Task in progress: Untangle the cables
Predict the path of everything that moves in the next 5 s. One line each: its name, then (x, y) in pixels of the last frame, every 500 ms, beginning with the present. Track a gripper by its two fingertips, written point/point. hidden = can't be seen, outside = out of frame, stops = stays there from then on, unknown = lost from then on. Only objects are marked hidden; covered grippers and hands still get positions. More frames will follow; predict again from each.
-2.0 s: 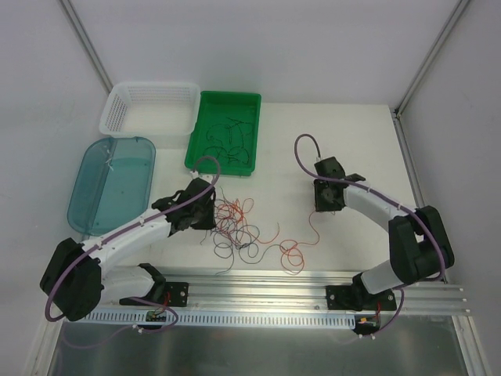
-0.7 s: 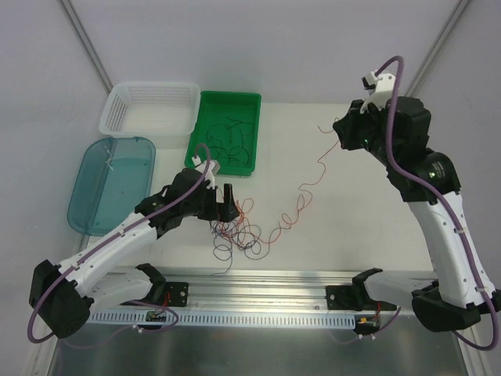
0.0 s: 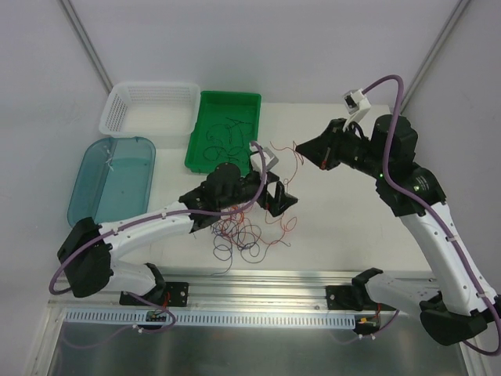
orange cable: (273, 197) (273, 202) (264, 183) (221, 122) (174, 119) (129, 144) (126, 178) (123, 184) stops
robot's left gripper: (280, 178)/(298, 199) (297, 176)/(297, 177) (274, 132)/(275, 132) (203, 41)/(204, 41) outside (77, 19)/(78, 19) (77, 100)/(79, 100) (88, 164)/(99, 159) (133, 166)/(158, 156) (200, 215)/(222, 216) (216, 224)/(220, 224)
robot's right gripper: (298, 147)/(298, 147) (300, 158)/(300, 158) (306, 185)/(328, 180) (303, 217)/(326, 211) (297, 220)/(318, 213) (293, 223)/(313, 215) (292, 227)/(311, 219) (291, 229)/(310, 220) (282, 237)/(302, 230) (260, 236)/(277, 227) (235, 214)/(248, 208)

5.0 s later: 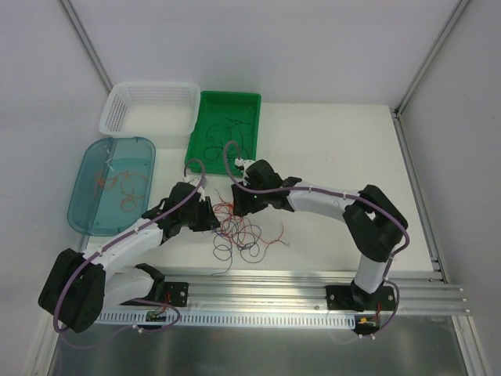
orange cable: (237, 220) (250, 214) (291, 188) (325, 171) (364, 172) (342, 194) (290, 216) (280, 222) (270, 219) (260, 208) (237, 179)
orange cable: (230, 217) (244, 211) (284, 185) (321, 168) (336, 170) (311, 192) (282, 214) (280, 222) (280, 223) (301, 219) (315, 218)
dark purple cable bundle: (233, 237) (235, 236) (237, 232) (231, 225) (223, 215) stops
robot's left gripper: (216, 224)/(220, 224) (218, 222)/(219, 222) (218, 225)/(218, 225) (213, 226)/(213, 226) (192, 204)/(193, 204) (205, 214)/(224, 214) (234, 199)/(251, 213) (260, 197)/(268, 218) (268, 210)/(268, 210) (226, 185)/(227, 185) (209, 165)/(209, 165)
robot's right gripper: (235, 213)/(246, 208) (263, 191)/(263, 191) (339, 127)/(339, 127) (351, 153)/(351, 153) (436, 121)/(436, 121) (320, 177)/(320, 177) (290, 194)/(290, 194) (278, 206)/(278, 206) (279, 209)/(279, 209) (317, 200)/(317, 200) (363, 185)/(363, 185)

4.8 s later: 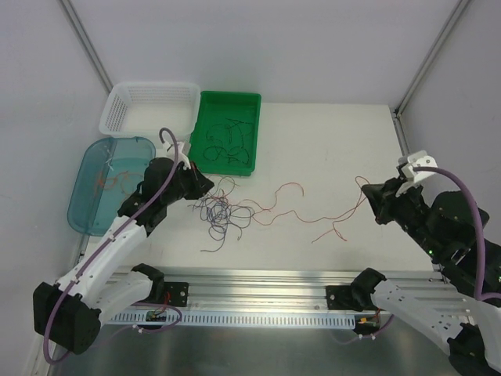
orange cable: (252, 199) (205, 143) (162, 113) (128, 133) (110, 156) (116, 177) stops
orange cable: (325, 215) (299, 224) (288, 233) (285, 234) (283, 233) (283, 229) (285, 210) (316, 198) (409, 193) (332, 209) (305, 209)
robot's left gripper: (213, 183)/(213, 183) (186, 102)/(186, 103) (138, 54)/(139, 54) (77, 47)/(79, 47) (72, 104)/(76, 103) (110, 164)/(141, 156) (211, 202)/(234, 208) (219, 211)/(225, 212) (218, 209)/(224, 209) (225, 196)/(249, 202) (258, 195)/(274, 217)
robot's right gripper: (364, 185)/(364, 185) (326, 214)/(326, 214) (310, 220)/(310, 220) (303, 223)/(303, 223) (302, 226)/(302, 226) (301, 217)/(301, 217) (311, 177)/(311, 177) (346, 161)/(346, 161) (456, 151)/(456, 151) (336, 176)/(336, 176) (297, 185)/(297, 185)

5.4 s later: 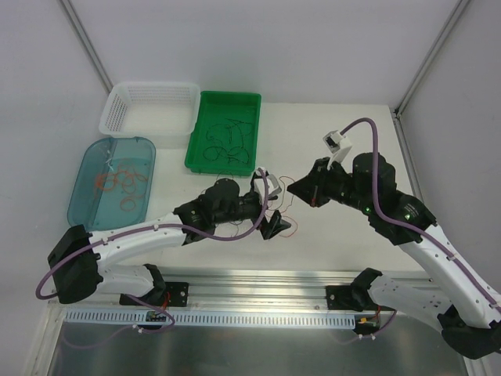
orange cable: (285, 208) (282, 219) (275, 210) (229, 141) (176, 103) (136, 124) (120, 179) (148, 182) (180, 198) (150, 177) (129, 171)
robot's left gripper: (278, 197)/(291, 224) (292, 205)/(294, 208) (291, 186)/(291, 186) (241, 97)/(242, 98) (164, 35)/(165, 35) (111, 76)/(112, 76) (90, 149)/(91, 148) (109, 157)/(138, 146) (180, 203)/(204, 201) (134, 167)/(164, 161) (78, 178)/(112, 176)
robot's right gripper: (289, 187)/(289, 187) (287, 187)/(287, 187) (295, 200)/(313, 189) (308, 216)/(331, 201) (299, 224)/(321, 211) (291, 223)/(312, 210) (289, 227)/(309, 214) (280, 231)/(300, 219) (252, 208)/(270, 200) (247, 211)/(265, 202) (253, 218)/(269, 207)

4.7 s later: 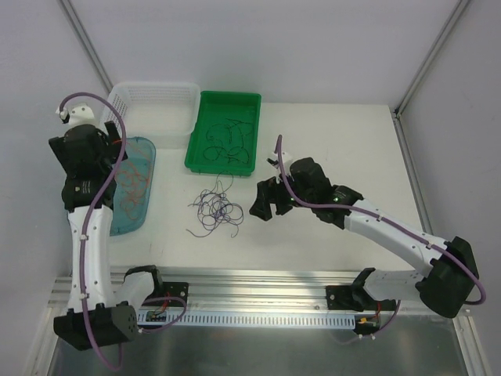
orange cable: (125, 159) (132, 181) (146, 194) (161, 198) (168, 200) (170, 199) (181, 183) (188, 171) (186, 172) (179, 173) (161, 174)
robot's left gripper: (76, 156)/(112, 146) (87, 198)/(120, 198) (116, 204)/(147, 210) (137, 205)/(167, 212) (150, 204)/(178, 211) (149, 203)/(177, 210) (150, 204)/(178, 211) (157, 196)/(184, 206) (172, 184)/(195, 202) (185, 181)/(189, 185) (175, 179)/(176, 179)
robot's right gripper: (250, 211)/(268, 201) (256, 226)/(272, 215) (225, 215)/(235, 200) (184, 210)/(190, 190) (178, 208)/(182, 189) (178, 203)/(178, 203) (187, 188)/(187, 188) (190, 176)/(190, 176) (188, 178)/(188, 178) (186, 176)/(186, 176) (199, 177)/(205, 167)

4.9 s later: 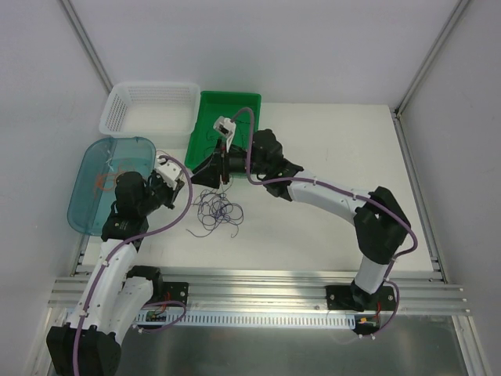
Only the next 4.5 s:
orange cable: (166, 174) (146, 174) (126, 174) (111, 173) (105, 172) stops
dark purple cable bundle: (217, 209) (217, 209) (217, 209) (219, 211) (226, 215) (249, 234) (252, 237) (252, 237) (251, 236) (250, 233)
robot's left gripper: (183, 181)/(184, 182) (110, 171)/(124, 170) (99, 180)/(129, 170) (141, 171)/(170, 169) (160, 173)/(186, 176) (208, 193)/(229, 198) (241, 198)/(264, 204) (245, 207)/(265, 211) (249, 201)/(249, 201) (233, 164)/(233, 165)
robot's right gripper: (190, 179)/(193, 171) (232, 191)/(243, 174) (250, 220)/(264, 205) (217, 218)/(232, 207) (233, 225)/(233, 225) (261, 240)/(263, 237) (274, 239)/(287, 224) (278, 236)/(295, 225) (267, 234)/(283, 225) (254, 222)/(268, 216)

